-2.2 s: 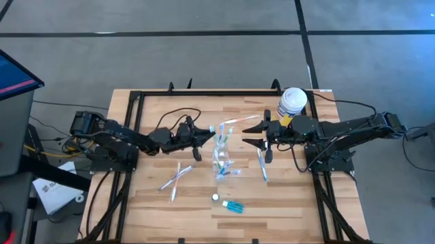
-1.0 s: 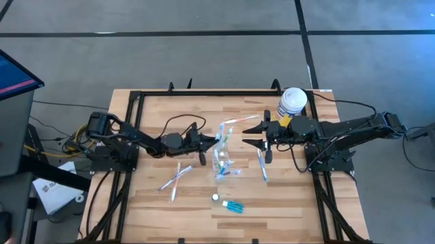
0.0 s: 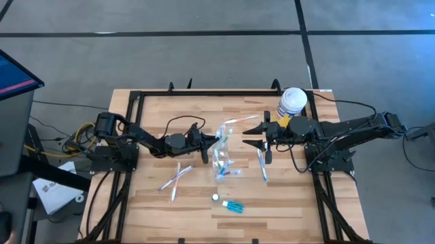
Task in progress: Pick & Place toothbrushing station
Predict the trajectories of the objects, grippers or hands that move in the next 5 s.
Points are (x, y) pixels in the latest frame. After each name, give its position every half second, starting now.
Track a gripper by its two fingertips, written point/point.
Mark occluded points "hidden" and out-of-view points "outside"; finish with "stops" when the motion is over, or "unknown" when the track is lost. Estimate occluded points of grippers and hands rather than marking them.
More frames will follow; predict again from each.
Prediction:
robot's left gripper: (218, 137)/(219, 138) (217, 135)/(219, 139) (217, 135)/(219, 140) (216, 132)/(220, 139) (213, 130)/(217, 138) (205, 134)/(208, 142) stops
robot's right gripper: (242, 141)/(243, 134) (243, 142)/(243, 135) (243, 142)/(243, 135) (243, 142)/(243, 136) (243, 143)/(243, 136) (248, 147)/(249, 142) (257, 153)/(259, 148) (260, 145)/(263, 140) stops

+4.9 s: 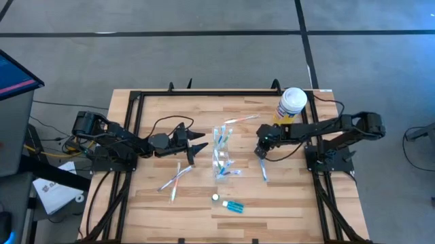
wrapped blue toothbrush: (262, 165) (258, 164) (255, 164) (251, 163) (248, 159) (244, 153) (239, 152) (234, 153) (232, 153) stops
robot's left gripper: (205, 135)/(208, 143) (205, 135)/(208, 143) (205, 135)/(208, 143) (205, 135)/(208, 143) (205, 135)/(208, 143) (206, 136)/(208, 144) (207, 137)/(208, 145) (208, 136)/(207, 145) (212, 139)/(210, 149) (220, 140)/(219, 150) (223, 138)/(222, 147)
robot's right gripper: (257, 144)/(260, 141) (257, 143)/(257, 143) (256, 143)/(256, 143) (249, 140)/(249, 140) (240, 136)/(240, 136) (236, 132)/(236, 132) (229, 132)/(229, 132) (223, 134)/(223, 134) stops

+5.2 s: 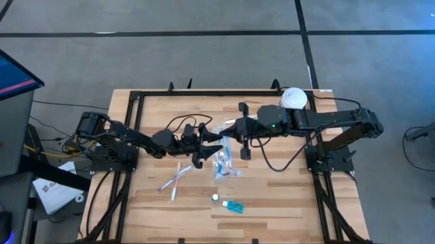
wrapped blue toothbrush: (228, 152) (229, 154) (230, 154) (229, 153) (229, 152) (227, 160) (225, 166) stops
robot's left gripper: (223, 137)/(223, 146) (231, 138)/(230, 147) (231, 141)/(230, 144) (231, 144)/(231, 144) (230, 146)/(230, 147) (228, 159)/(228, 160) (228, 163)/(228, 164) (228, 168)/(228, 169) (227, 166)/(227, 166) (223, 165)/(223, 166) (220, 165)/(220, 166)
robot's right gripper: (220, 134)/(220, 134) (220, 135)/(220, 135) (221, 136)/(221, 136) (223, 137)/(223, 137) (243, 133)/(243, 128) (244, 139)/(244, 134) (247, 141)/(247, 136) stops

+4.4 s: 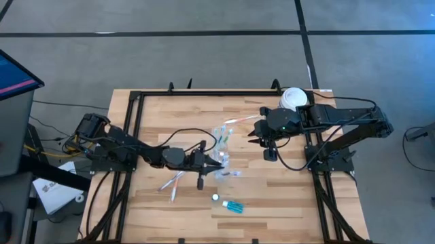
robot's left gripper: (225, 166)/(224, 166) (220, 165)/(220, 166) (223, 168)/(223, 169) (223, 169)/(223, 169) (223, 168)/(223, 172) (223, 167)/(222, 175) (220, 174)/(219, 182) (220, 176)/(218, 184) (216, 180)/(214, 188) (211, 197)/(208, 204) (214, 196)/(212, 203)

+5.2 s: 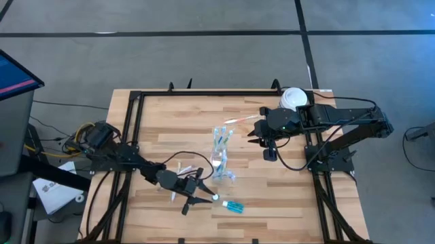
small mouthwash bottle with white cap: (215, 199) (215, 199) (215, 199) (215, 198) (215, 198) (215, 198) (215, 198) (215, 198) (215, 197) (214, 194) (210, 176)
robot's left gripper: (215, 195)/(213, 202) (219, 194)/(217, 200) (218, 192)/(216, 201) (218, 190)/(216, 199) (218, 191)/(216, 199) (218, 191)/(216, 200) (220, 194)/(219, 203) (220, 194)/(219, 202) (220, 195)/(219, 201) (218, 192)/(217, 197) (211, 170)/(210, 175)

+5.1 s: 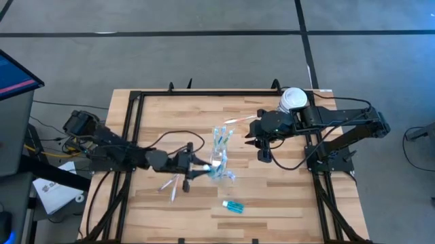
small mouthwash bottle with white cap: (209, 171) (211, 157) (211, 155) (211, 155) (211, 155) (215, 157) (216, 157) (217, 161) stops
robot's left gripper: (211, 166)/(211, 171) (213, 150)/(214, 155) (213, 148)/(214, 153) (213, 148)/(214, 152) (213, 148)/(214, 152) (219, 150)/(220, 154) (220, 150)/(221, 154) (220, 155)/(221, 159) stops
robot's right gripper: (246, 143)/(246, 138) (246, 143)/(246, 138) (241, 142)/(241, 138) (233, 146)/(233, 141) (235, 145)/(235, 141) (238, 146)/(238, 141) stops

